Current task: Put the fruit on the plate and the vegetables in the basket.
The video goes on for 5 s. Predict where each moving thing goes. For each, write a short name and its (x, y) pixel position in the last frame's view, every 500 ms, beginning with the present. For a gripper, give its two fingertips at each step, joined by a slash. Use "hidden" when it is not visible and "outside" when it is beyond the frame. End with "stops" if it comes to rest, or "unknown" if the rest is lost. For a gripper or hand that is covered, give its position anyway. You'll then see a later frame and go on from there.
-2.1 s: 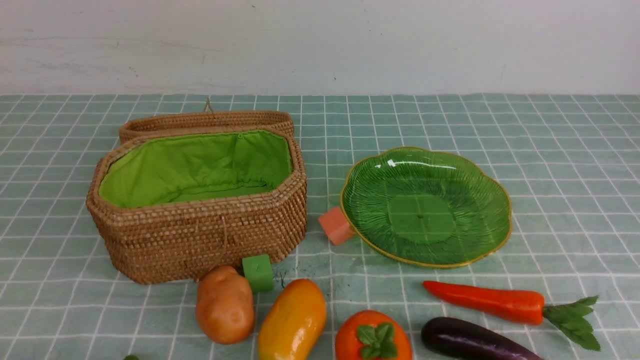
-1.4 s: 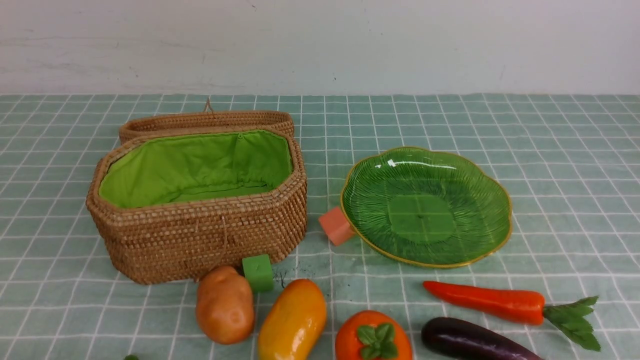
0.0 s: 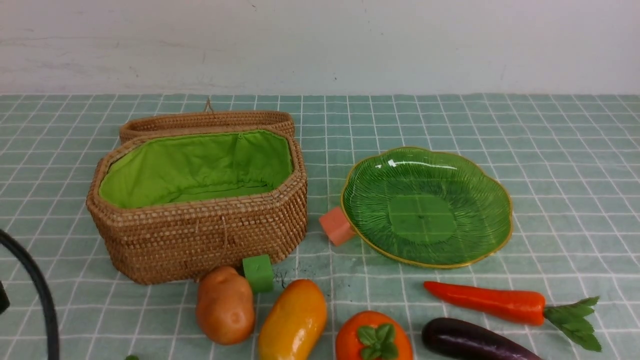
robot's left gripper: outside outside outside outside/(191, 354) outside outside outside outside outside outside (141, 199)/(173, 159)

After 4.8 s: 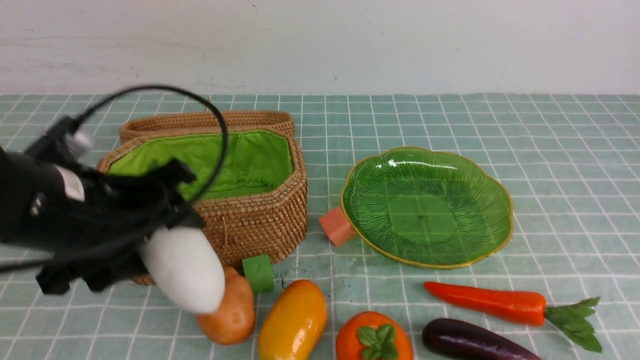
white radish: (178, 262) (194, 165) (203, 157) (217, 188) (222, 200) stops
brown potato: (225, 305) (225, 305) (225, 305) (225, 305) (225, 305) (227, 306) (222, 308) (198, 294) (157, 126) (180, 202) (176, 210)
robot's left gripper: (155, 262)/(196, 225) (179, 175)/(207, 141) (185, 166)/(219, 130) (144, 164)/(196, 142) (171, 284)/(230, 273) (201, 309)/(251, 293) (203, 314)/(251, 300) (169, 292)/(225, 278) (129, 135)/(176, 104) (152, 164)/(202, 134) (190, 184)/(249, 187)

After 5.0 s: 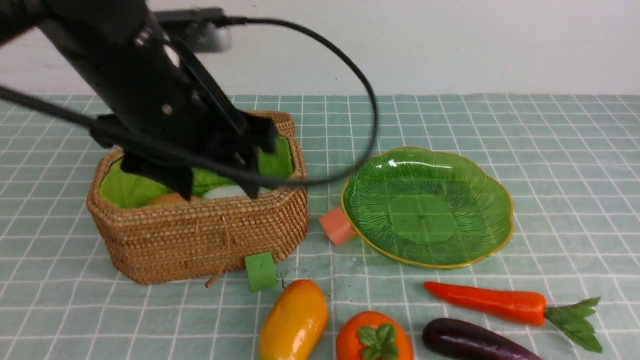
orange-yellow mango: (293, 323) (293, 323) (282, 321) (327, 287) (371, 252) (416, 218) (416, 203) (422, 203) (420, 203) (420, 203) hidden
orange persimmon: (374, 343) (374, 343) (374, 343) (374, 343) (374, 343) (374, 343) (374, 343) (374, 343) (374, 343) (381, 348) (411, 279)
robot's left gripper: (190, 184)/(249, 187) (277, 291)/(326, 320) (269, 297)/(310, 327) (337, 160)/(394, 177) (407, 172)/(451, 186) (401, 195)/(448, 206) (373, 192)/(419, 203) (346, 283)/(401, 305) (323, 332)/(373, 347) outside (371, 320)/(413, 322)

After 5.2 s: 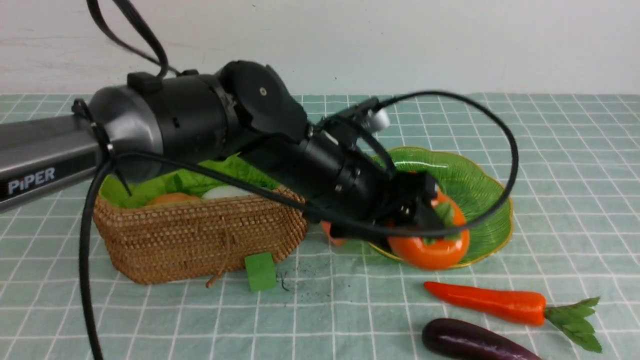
orange-yellow mango: hidden (430, 209) (428, 193) (427, 180) stops
orange persimmon: (428, 231) (419, 208) (421, 210) stops
robot's left gripper: (393, 249)/(436, 243) (395, 216)/(433, 204) (382, 225)/(428, 219) (273, 3)/outside outside outside outside outside outside outside outside

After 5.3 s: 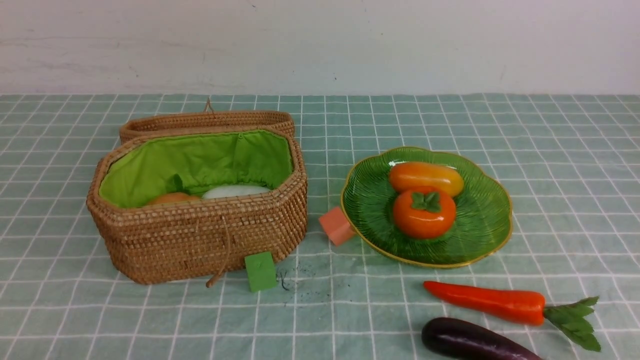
yellow lemon: hidden hidden hidden hidden hidden hidden hidden (412, 301) (398, 222) (384, 177) (382, 177)
robot's right gripper: outside outside outside outside outside outside outside (396, 307)/(432, 282) (473, 158)/(473, 158) (505, 212)/(514, 210) outside/(498, 324)

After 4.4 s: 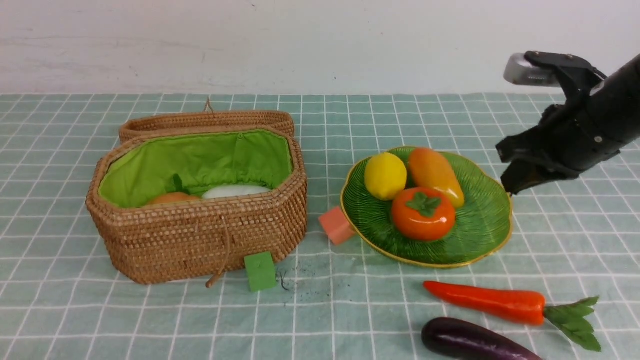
purple eggplant: (484, 345) (484, 345) (440, 306) (258, 177) (191, 151) (197, 177) stops
carrot with green leaves: (511, 308) (511, 308) (511, 308) (511, 308) (511, 308) (511, 308) (510, 313) (428, 273) (258, 174) (228, 131) (223, 159)
robot's right gripper: (504, 185)/(507, 184) outside/(505, 322) (429, 325)/(440, 305) (199, 94)/(218, 70) (181, 182)/(213, 142) (428, 170)/(449, 135) (502, 324)/(509, 284) (481, 324)/(484, 299) (232, 149)/(251, 125) (208, 148)/(241, 122) (426, 118)/(441, 105)

